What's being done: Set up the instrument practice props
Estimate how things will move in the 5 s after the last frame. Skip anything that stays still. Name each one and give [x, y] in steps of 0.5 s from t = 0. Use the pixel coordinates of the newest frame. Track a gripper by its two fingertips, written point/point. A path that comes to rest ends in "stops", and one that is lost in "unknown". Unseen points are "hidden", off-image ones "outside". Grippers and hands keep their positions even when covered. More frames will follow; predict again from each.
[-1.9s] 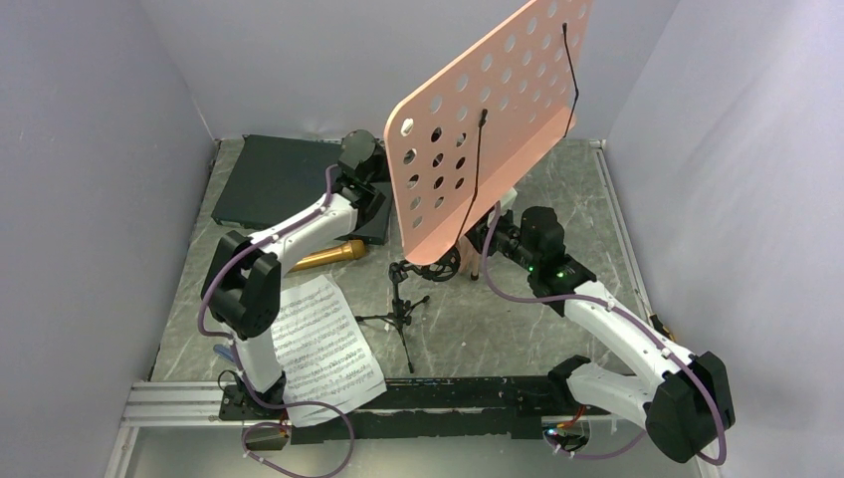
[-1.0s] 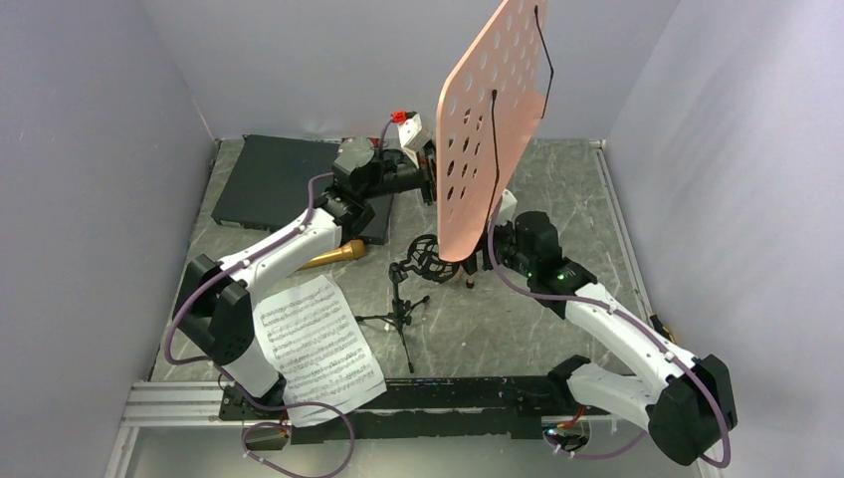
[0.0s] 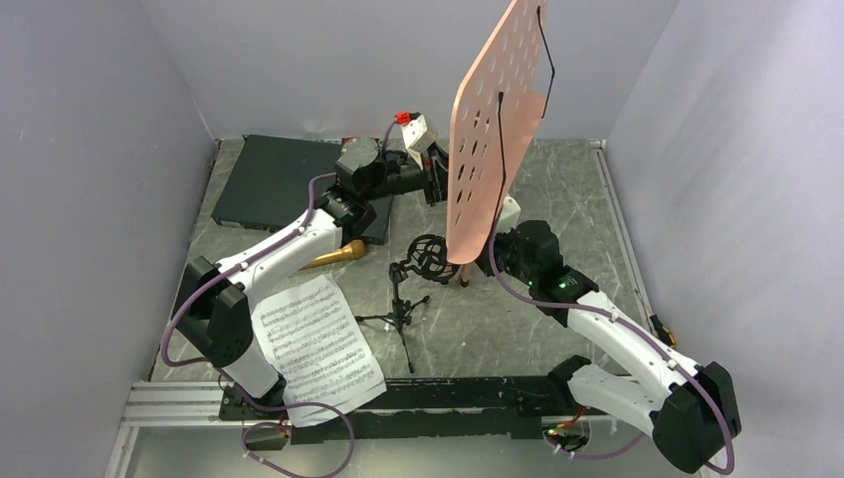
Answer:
robot's right gripper: [470, 248]/[471, 248] [462, 243]/[482, 233] [468, 233]/[473, 230] [471, 231]/[476, 229] [474, 231]/[479, 229] [477, 231]/[482, 229] stops

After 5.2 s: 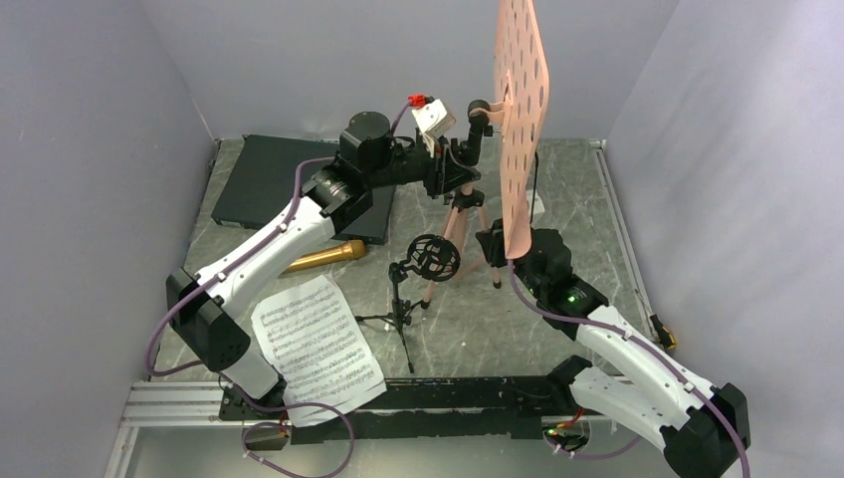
pink music stand: [506, 143] [505, 143] [512, 144] [520, 139] [503, 131] [479, 114] [491, 136] [478, 145] [469, 140] [466, 123] [476, 120]
robot's left gripper: [476, 167]/[479, 171] [476, 164]/[479, 169] [493, 155]/[496, 160] [509, 148]/[511, 153] [490, 132]/[492, 136] [471, 74]/[473, 79] [479, 128]/[481, 133] [465, 143]/[466, 148] [457, 155]/[458, 160] [459, 145]/[461, 150] [467, 144]/[468, 149]
robot's right gripper: [482, 233]/[488, 231] [490, 232]/[498, 230] [511, 233]/[521, 232] [524, 230]/[534, 230] [518, 222]/[528, 223] [537, 250]/[537, 250] [528, 243]/[537, 245] [495, 247]/[526, 248] [468, 250]/[485, 246] [468, 252]/[472, 250] [475, 251]/[480, 249]

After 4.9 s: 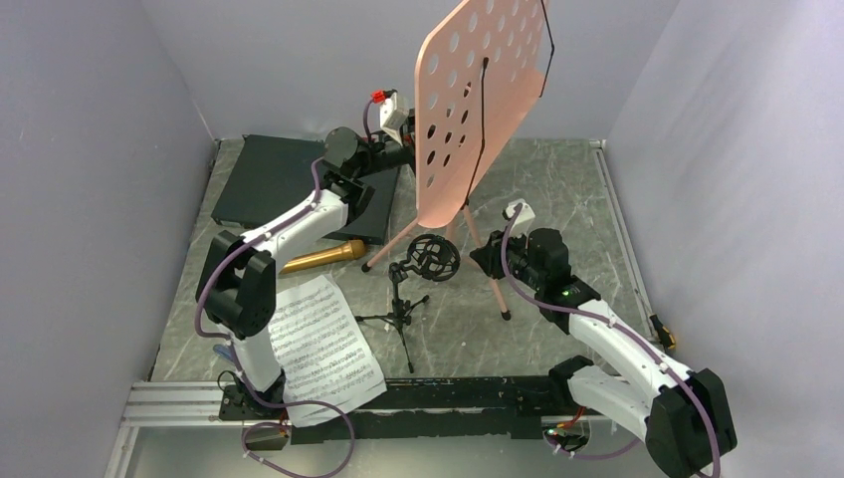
pink music stand: [472, 121] [494, 115] [494, 114] [486, 114] [483, 114] [482, 115] [481, 116] [481, 116] [480, 114] [480, 110] [485, 107]
robot's left gripper: [467, 144]/[468, 149] [447, 130]/[455, 154] [411, 141]/[431, 175] [372, 172]/[400, 198] [366, 196]/[394, 217] [362, 199]/[389, 219] [362, 179]/[379, 214] [414, 152]/[430, 193] [405, 142]/[431, 169] [378, 140]/[399, 152] [332, 127]/[366, 136]

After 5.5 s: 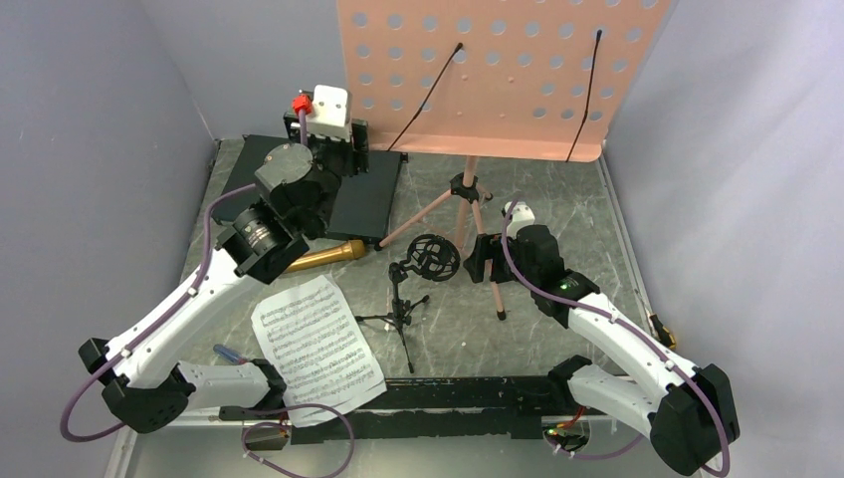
sheet music page: [318, 349] [318, 349] [318, 349] [318, 349] [318, 349] [318, 349] [318, 349] [317, 350] [314, 352] [321, 347] [337, 311]
sheet music page: [319, 351] [319, 351] [319, 351] [319, 351] [319, 351] [319, 351] [319, 351] [318, 352] [315, 355] [322, 350] [336, 324]
robot's left gripper: [324, 118]/[361, 124] [306, 120]/[354, 127] [289, 194]/[333, 199] [320, 296]/[355, 290] [327, 310]/[358, 296] [328, 314]/[347, 305] [323, 315]/[348, 302] [327, 313]/[351, 303] [332, 311]/[332, 311] [328, 289]/[328, 289] [338, 278]/[339, 278]
robot's right gripper: [465, 263]/[493, 258] [464, 263]/[493, 257] [464, 263]/[492, 256] [468, 271]/[496, 264] [468, 278]/[497, 271] [469, 279]/[498, 273] stops

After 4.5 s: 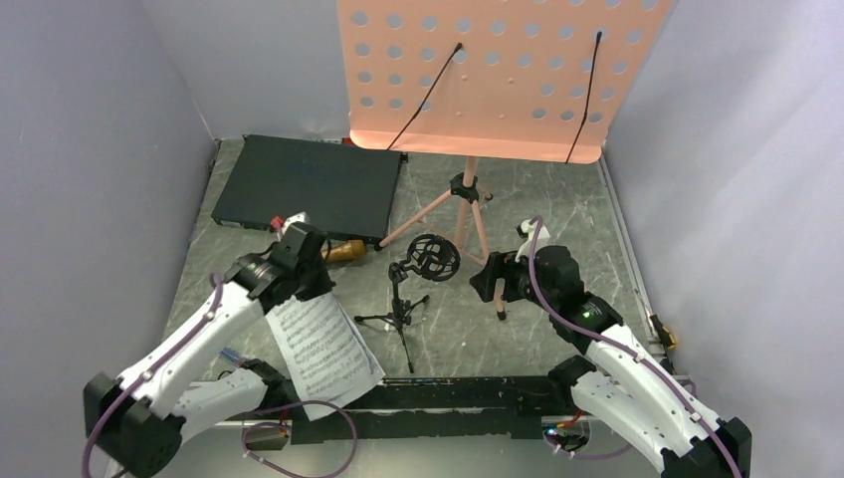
sheet music page: [322, 346] [339, 308] [335, 314] [335, 314] [335, 314] [341, 303] [350, 273] [370, 257] [394, 256] [411, 261] [428, 273]
sheet music page: [323, 350] [337, 321] stops
robot's left gripper: [329, 287]/[329, 287] [340, 279]/[341, 278] [342, 273]/[346, 272] [344, 290]/[372, 286] [364, 293]/[378, 293] [365, 286]/[365, 286] [356, 258]/[356, 258] [366, 219]/[366, 219] [427, 229]/[427, 229] [460, 247]/[460, 247] [466, 234]/[473, 240]
robot's right gripper: [471, 279]/[500, 273] [471, 284]/[500, 278] [471, 282]/[500, 276] [469, 283]/[498, 278] [469, 284]/[497, 278] [467, 285]/[495, 279] [469, 280]/[498, 273] [479, 253]/[505, 243] [469, 258]/[483, 243] [461, 263]/[465, 246] [458, 268]/[456, 251]

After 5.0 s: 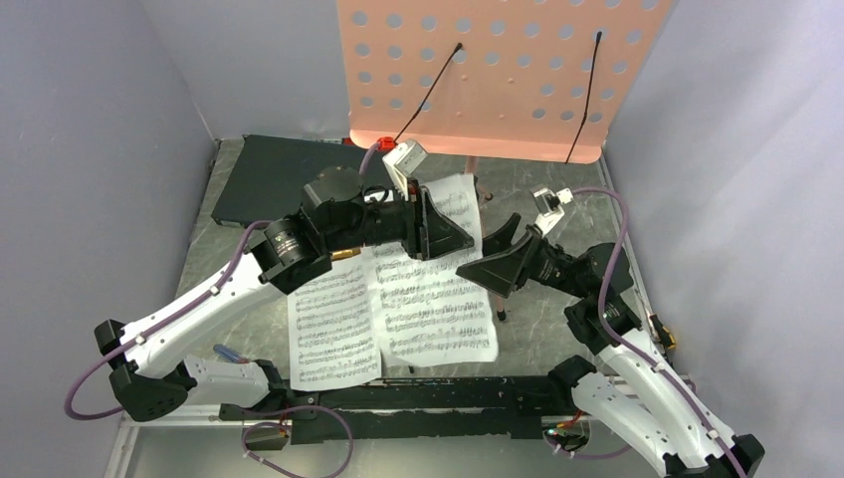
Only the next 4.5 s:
sheet music page: [429, 273] [440, 314] [448, 300] [460, 283] [464, 266] [461, 260] [450, 250] [440, 230] [437, 214] [427, 187]
robot's left gripper: [465, 234]/[473, 240] [458, 234]/[477, 249] [430, 223]/[450, 243] [370, 235]/[390, 266] [416, 256]/[426, 289] [439, 263]/[441, 275] [434, 264]/[434, 264] [423, 248]/[423, 248] [425, 234]/[425, 234] [411, 208]/[411, 208]
robot's right gripper: [458, 268]/[456, 251] [454, 266]/[454, 255] [455, 262]/[455, 262] [494, 245]/[494, 245] [511, 228]/[511, 227] [517, 220]/[517, 220] [514, 215]/[515, 209] [535, 206]/[550, 196] [518, 199]/[541, 190] [514, 171]/[540, 162]

